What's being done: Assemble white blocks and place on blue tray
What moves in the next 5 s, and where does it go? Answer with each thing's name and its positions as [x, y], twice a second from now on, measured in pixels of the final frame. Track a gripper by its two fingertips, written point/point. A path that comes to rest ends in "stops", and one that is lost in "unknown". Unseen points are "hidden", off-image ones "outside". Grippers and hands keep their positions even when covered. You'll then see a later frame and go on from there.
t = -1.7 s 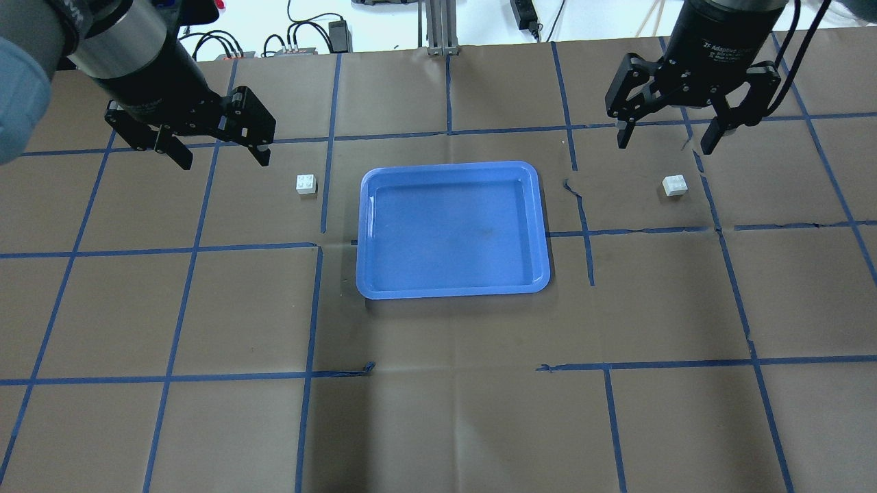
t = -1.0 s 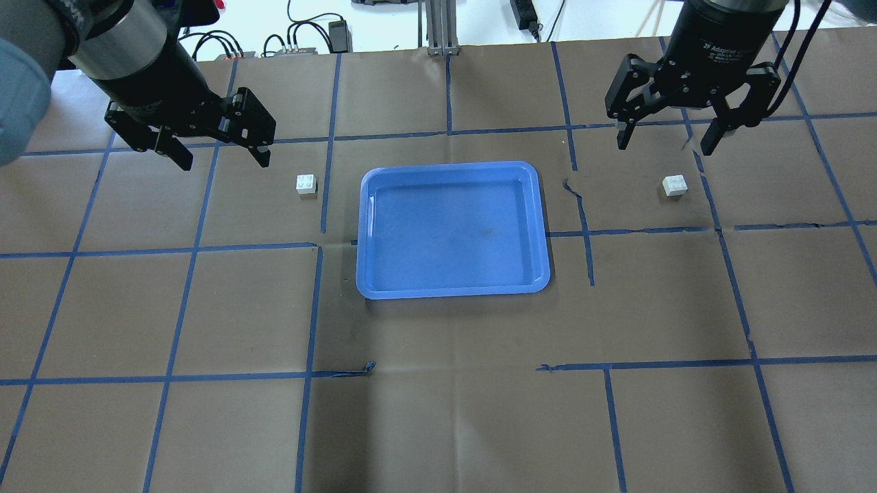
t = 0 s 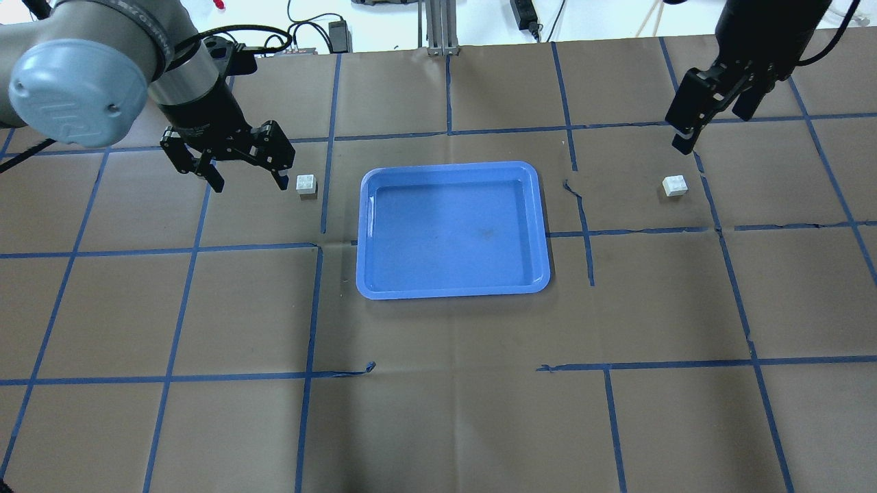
white block: [306, 185] [306, 185] [306, 185] [305, 184] [302, 181] [312, 176] [367, 193] [415, 220] [436, 239] stops
white block: [674, 186] [674, 186] [674, 186] [674, 186] [674, 186] [674, 186] [674, 186] [674, 187] [675, 187] [679, 181] [682, 168]
robot's left gripper: [224, 187]/[282, 184] [251, 171]/[300, 169] [273, 186]/[317, 184] [281, 189]/[323, 187] [294, 184]/[310, 184] [298, 176]/[314, 179] [362, 183]/[373, 194] [419, 220]/[420, 236] [432, 233]/[432, 249] [435, 232]/[436, 250] [429, 213]/[429, 252]
robot's right gripper: [682, 148]/[738, 117] [744, 140]/[761, 94] [794, 137]/[778, 89] [792, 152]/[766, 107] [747, 163]/[729, 120] [708, 187]/[695, 146] [696, 201]/[682, 161] [691, 208]/[677, 170] [683, 203]/[674, 180] [684, 191]/[679, 175] [692, 175]/[687, 159]

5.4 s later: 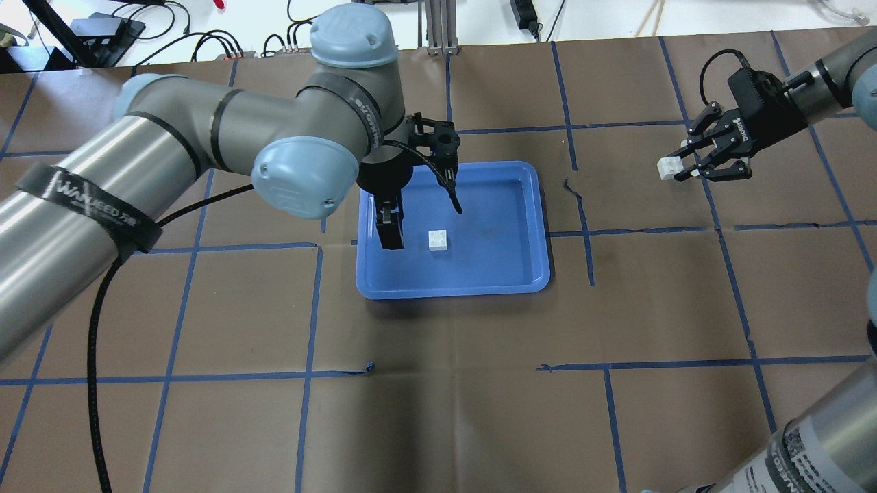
white block: [670, 167] [598, 183] [512, 198] [488, 216] [465, 233] [462, 236] [459, 239] stops
robot's left gripper: [396, 202]/[399, 245] [334, 187]/[351, 232] [269, 184]/[313, 220] [248, 191]/[316, 199] [247, 184]/[317, 177] [245, 184]/[317, 177] [225, 185]/[298, 182] [221, 184]/[294, 182] stops
robot's right gripper: [675, 178]/[669, 162] [603, 195]/[599, 178] [515, 210]/[515, 194] [470, 231]/[472, 215] [467, 245]/[469, 228] [464, 247]/[466, 231] [462, 248]/[464, 232] stops

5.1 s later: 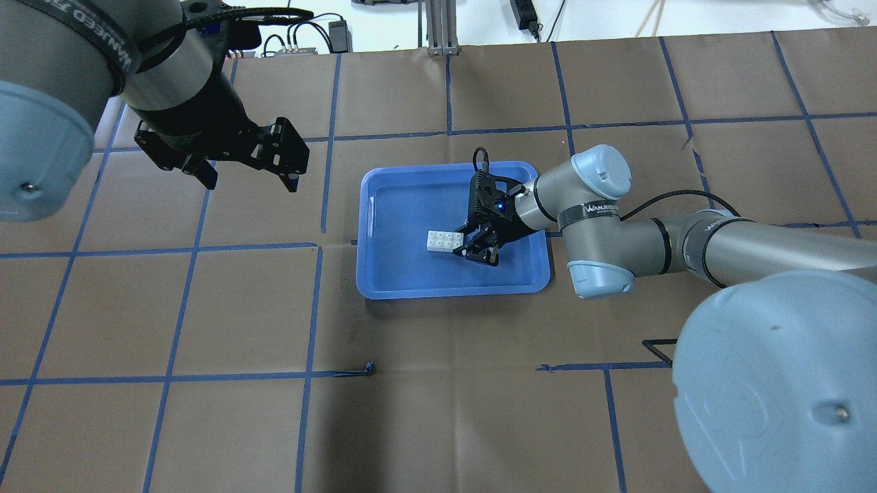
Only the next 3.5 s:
robot's right gripper: [457, 253]/[459, 235] [457, 256]/[459, 231] [457, 256]/[460, 229] [458, 241]/[463, 206] [476, 217]/[487, 177] [541, 191]/[561, 153] [613, 150]/[658, 122] [644, 124]/[722, 119]

